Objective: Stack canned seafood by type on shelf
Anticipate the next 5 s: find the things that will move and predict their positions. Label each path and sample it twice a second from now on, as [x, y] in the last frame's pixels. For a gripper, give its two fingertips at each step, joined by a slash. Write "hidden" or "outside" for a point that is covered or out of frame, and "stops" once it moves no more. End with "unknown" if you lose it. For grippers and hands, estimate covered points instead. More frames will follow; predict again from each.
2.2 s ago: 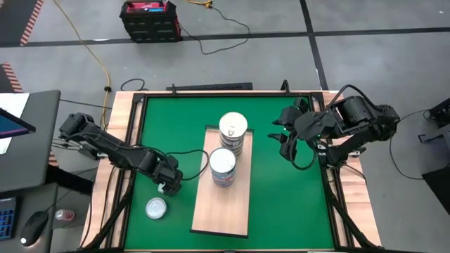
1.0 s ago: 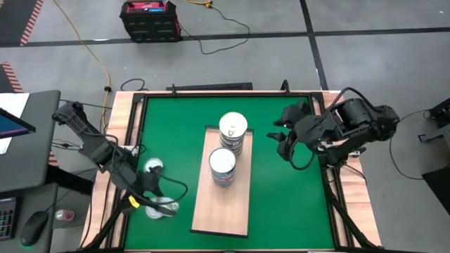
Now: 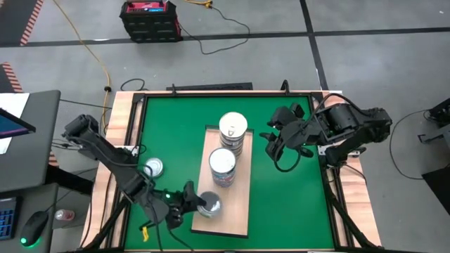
small silver tuna can: [209, 204] [216, 209] stops
small silver tuna can: hidden [156, 208] hidden [156, 208] [156, 208] [156, 208] [157, 205] [159, 195] [161, 184] [163, 179] [161, 180]
robot's left gripper: [205, 205]/[201, 210] [213, 211]/[207, 217] [203, 205]/[196, 216] [162, 190]/[157, 205] [153, 193]/[151, 204] [155, 196]/[155, 202] [155, 196]/[155, 196] [152, 184]/[152, 184] [151, 179]/[151, 179] [162, 161]/[163, 162] [160, 171]/[166, 181]

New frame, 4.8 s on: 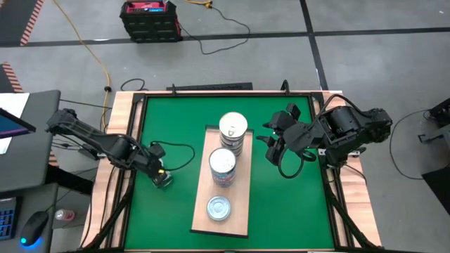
small silver tuna can: [163, 179] [158, 182] hidden [165, 188] [178, 189] [199, 196] [213, 204] [217, 206] stops
robot's left gripper: [159, 166]/[164, 172] [157, 173]/[163, 184] [156, 180]/[158, 185] [162, 188]/[159, 194] [179, 181]/[176, 188] [201, 194]/[197, 198] [214, 203]/[211, 206] [218, 205]/[212, 210] [213, 208]/[204, 214] [214, 201]/[206, 208] [180, 178]/[175, 189]
robot's right gripper: [257, 137]/[263, 125] [257, 137]/[263, 125] [257, 137]/[263, 125] [257, 132]/[263, 121] [256, 122]/[264, 114] [256, 114]/[265, 108] [255, 116]/[264, 109] [254, 121]/[262, 114] [252, 119]/[260, 112] stops

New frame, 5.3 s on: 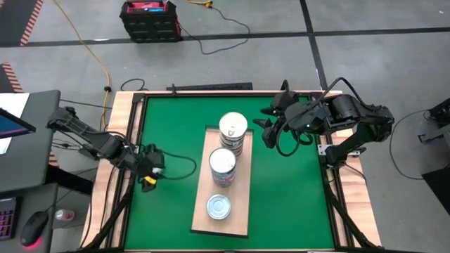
small silver tuna can: [153, 166] [153, 166] [153, 166] [153, 167] [153, 167] [153, 167] [153, 167] [155, 166] [160, 165] [164, 164] [167, 162]
robot's left gripper: [165, 169]/[165, 177] [156, 163]/[158, 168] [160, 158]/[162, 164] [160, 159]/[162, 164] [158, 161]/[159, 165] [162, 160]/[164, 164] [159, 159]/[160, 163] [159, 159]/[159, 164] [163, 160]/[164, 164] [175, 153]/[176, 157] [172, 148]/[174, 152]
robot's right gripper: [254, 120]/[261, 111] [254, 122]/[260, 111] [269, 114]/[274, 103] [271, 114]/[276, 102] [271, 112]/[276, 101] [271, 111]/[277, 100] [271, 108]/[277, 97] stops

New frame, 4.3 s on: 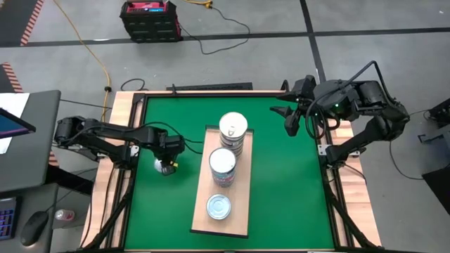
small silver tuna can: [163, 164] [166, 163] [169, 161] [174, 153] [181, 143] [184, 138] [179, 143] [174, 148] [164, 173] [172, 188] [194, 191]
robot's left gripper: [169, 160]/[171, 164] [173, 150]/[175, 154] [172, 151]/[173, 154] [172, 149]/[172, 149] [169, 126]/[169, 126] [179, 125]/[186, 130] [177, 139]/[184, 147] [173, 147]/[176, 151] [165, 170]/[163, 176] [163, 189]/[158, 196] [189, 185]/[185, 193]
robot's right gripper: [270, 108]/[276, 97] [270, 108]/[276, 97] [270, 107]/[275, 97] [270, 107]/[275, 96] [270, 107]/[276, 96] [269, 104]/[275, 93] [269, 103]/[275, 93] [269, 103]/[275, 93] [267, 96]/[274, 86] [252, 101]/[260, 93] [257, 106]/[266, 100]

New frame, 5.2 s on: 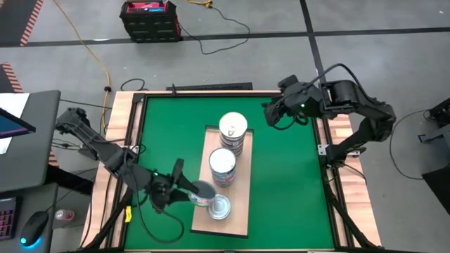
small silver tuna can: [202, 193] [212, 207] [217, 204] stops
robot's left gripper: [197, 192]/[194, 198] [207, 206]/[203, 212] [214, 204]/[209, 210] [217, 207]/[212, 211] [216, 204]/[211, 209] [217, 202]/[208, 211] [217, 199]/[207, 208] [217, 198]/[207, 207] [211, 202]/[200, 210] [211, 196]/[201, 204] [215, 188]/[206, 198]
robot's right gripper: [262, 105]/[271, 99] [262, 110]/[271, 104] [262, 114]/[270, 108] [262, 115]/[270, 109] [262, 114]/[270, 108] [261, 114]/[269, 107] stops

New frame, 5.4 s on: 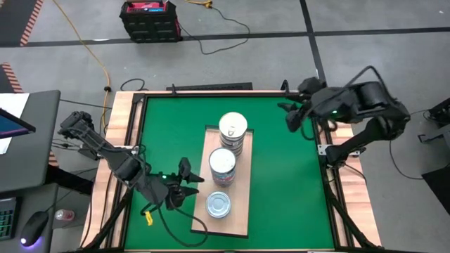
robot's left gripper: [204, 181]/[200, 191] [181, 150]/[181, 158] [165, 120]/[166, 124] [167, 116]/[167, 116] [155, 113]/[155, 113] [168, 126]/[168, 126] [162, 128]/[162, 128] [155, 123]/[155, 123] [165, 130]/[165, 130] [171, 133]/[171, 133] [175, 138]/[175, 138]
robot's right gripper: [277, 105]/[284, 98] [288, 103]/[293, 97] [285, 125]/[288, 120] [277, 134]/[279, 130] [280, 138]/[282, 134] [279, 145]/[279, 141] [292, 134]/[291, 131] [308, 120]/[307, 118] [295, 127]/[295, 125] [290, 130]/[291, 129] [290, 136]/[291, 135]

